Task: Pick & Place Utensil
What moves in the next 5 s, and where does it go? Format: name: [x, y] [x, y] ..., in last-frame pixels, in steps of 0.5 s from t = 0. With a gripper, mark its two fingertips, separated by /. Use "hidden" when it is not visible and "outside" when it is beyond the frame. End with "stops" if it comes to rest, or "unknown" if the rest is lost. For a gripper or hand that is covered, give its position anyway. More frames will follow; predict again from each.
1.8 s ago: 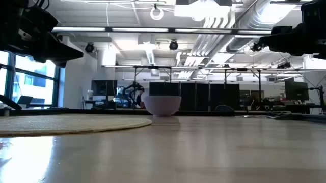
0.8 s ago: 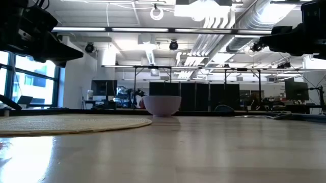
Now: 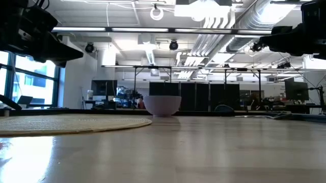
robot's left gripper: [80, 56]/[80, 56] [82, 54]/[82, 54] [93, 43]/[93, 42] [108, 53]/[108, 53] [128, 56]/[128, 49] [144, 72]/[142, 70] [156, 73]/[155, 74] [159, 80]/[160, 82] [166, 73]/[168, 76] [164, 80]/[167, 79] [159, 97]/[161, 98]

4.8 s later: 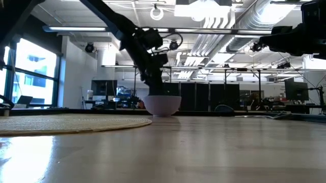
pale pink bowl: [162, 106] [162, 106] [162, 106] [162, 106] [159, 104] [153, 96] [135, 80] [89, 86] [69, 94] [67, 97] [67, 100]
robot's left gripper: [160, 92]/[162, 92] [160, 98]/[161, 98] [161, 98]/[161, 98] [160, 98]/[160, 99] [159, 98]/[159, 98] [155, 87]/[155, 87] [135, 66]/[135, 66] [82, 69]/[82, 69] [69, 76]/[68, 76] [67, 87]/[67, 87] [69, 81]/[68, 80]

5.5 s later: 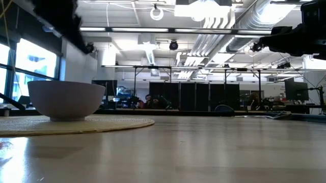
metal spoon: [267, 116] [267, 116] [267, 116] [267, 116] [267, 116] [267, 116] [267, 116] [267, 116] [267, 116] [263, 117] [260, 117]
robot's left gripper: [88, 51]/[85, 48] [113, 18]/[114, 11] [123, 10]/[125, 3] [129, 18]/[132, 13] [151, 40]/[154, 37] [154, 46]/[156, 44] [151, 49]/[153, 45] [148, 53]/[150, 49] [146, 52]/[146, 47] [146, 51]/[146, 46] [146, 49]/[147, 44]
robot's right gripper: [261, 40]/[260, 40] [261, 40]/[260, 40] [261, 40]/[260, 40] [262, 22]/[262, 22] [240, 40]/[240, 40] [239, 72]/[244, 72] [253, 101]/[262, 100] [262, 111]/[272, 110] [264, 119]/[274, 118] [252, 120]/[263, 120] [254, 110]/[263, 110]

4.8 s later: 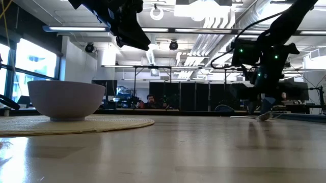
metal spoon: [260, 117] [260, 117] [260, 117] [264, 117] [241, 98] [200, 87] [185, 81] [185, 80] [184, 80] [182, 79] [171, 82]
robot's left gripper: [147, 49]/[147, 44] [145, 49]/[146, 44] [149, 47]/[149, 41] [143, 55]/[143, 50] [147, 59]/[149, 53] [150, 58]/[153, 50] [152, 58]/[156, 50] [157, 62]/[160, 53] [158, 63]/[162, 55] [160, 61]/[162, 58] [160, 61]/[160, 61]
robot's right gripper: [251, 114]/[261, 113] [255, 119]/[263, 119] [257, 122]/[259, 122] [264, 122]/[264, 122] [239, 100]/[239, 100] [196, 89]/[197, 89] [184, 84]/[184, 84] [183, 84]/[184, 83] [182, 82]/[183, 81] stops

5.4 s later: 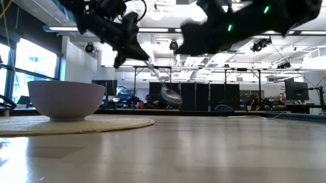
metal spoon: [163, 84] [122, 70] [87, 62] [79, 77] [76, 89] [78, 91] [81, 93] [81, 95] [80, 97] stops
robot's left gripper: [147, 58]/[147, 57] [111, 25]/[111, 25] [98, 44]/[98, 43] [92, 61]/[92, 61] [93, 70]/[93, 70] [95, 72]/[95, 72] [98, 74]/[98, 74] [99, 78]/[99, 78] [100, 79]/[100, 78] [99, 76]/[100, 73] [97, 57]/[97, 53]
robot's right gripper: [174, 51]/[180, 51] [175, 51]/[181, 52] [174, 53]/[180, 54] [176, 58]/[182, 58] [176, 58]/[182, 58] [177, 60]/[183, 60] stops

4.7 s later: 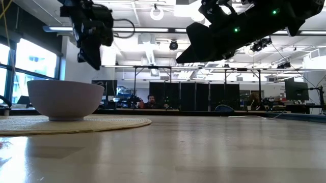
metal fork: [256, 116] [256, 116] [256, 116] [256, 116] [256, 116] [255, 117] [254, 117] [254, 117] [250, 117] [246, 117] [218, 93]
robot's left gripper: [98, 68]/[99, 64] [97, 57]/[96, 53] [122, 39]/[121, 35] [122, 51]/[122, 48] [122, 58]/[122, 55] [122, 58]/[122, 55] [122, 58]/[122, 55] [124, 56]/[124, 54] [128, 52]/[128, 49] [126, 60]/[127, 57] [128, 61]/[130, 57]
robot's right gripper: [177, 61]/[183, 61] [179, 61]/[186, 62] [192, 93]/[199, 93] [217, 105]/[224, 104] [232, 109]/[239, 107] [245, 116]/[253, 114] [245, 119]/[253, 118] [244, 119]/[248, 119] [242, 119]/[244, 119] [238, 118]/[239, 118] [215, 103]/[216, 103]

